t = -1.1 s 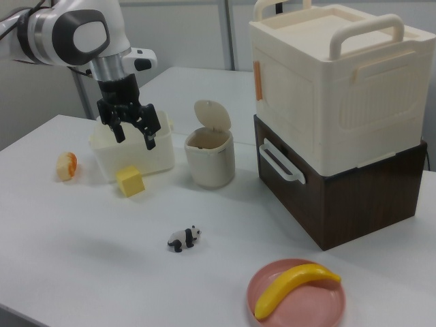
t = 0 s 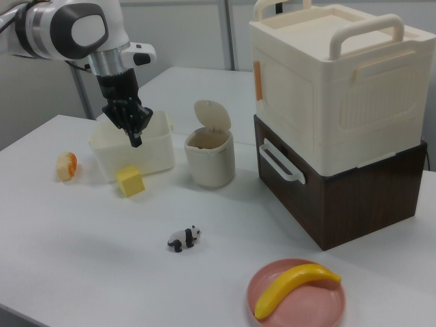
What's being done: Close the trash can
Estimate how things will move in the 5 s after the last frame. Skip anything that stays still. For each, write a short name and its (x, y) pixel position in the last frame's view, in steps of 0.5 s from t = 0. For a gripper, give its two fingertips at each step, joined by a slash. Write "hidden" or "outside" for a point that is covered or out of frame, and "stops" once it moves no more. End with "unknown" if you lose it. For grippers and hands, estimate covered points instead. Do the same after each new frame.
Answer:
small white trash can lid: (213, 116) (213, 116) (213, 116) (213, 116) (212, 120) (212, 127) (212, 133) (211, 134) (210, 136) stops
black robot gripper: (134, 146)/(138, 146) (159, 123)/(162, 122) (183, 99)/(186, 98) (199, 91)/(201, 90) (205, 98)/(207, 97) (202, 120)/(204, 119) (200, 136)/(202, 136) (199, 140)/(202, 140) (199, 144)/(202, 144) stops

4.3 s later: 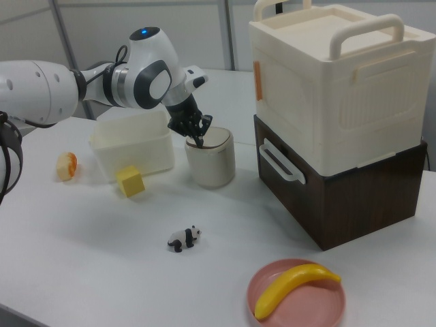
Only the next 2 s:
black robot gripper: (199, 147)/(202, 146) (199, 145)/(201, 145) (198, 144)/(201, 143) (191, 141)/(194, 141) (164, 137)/(168, 137)

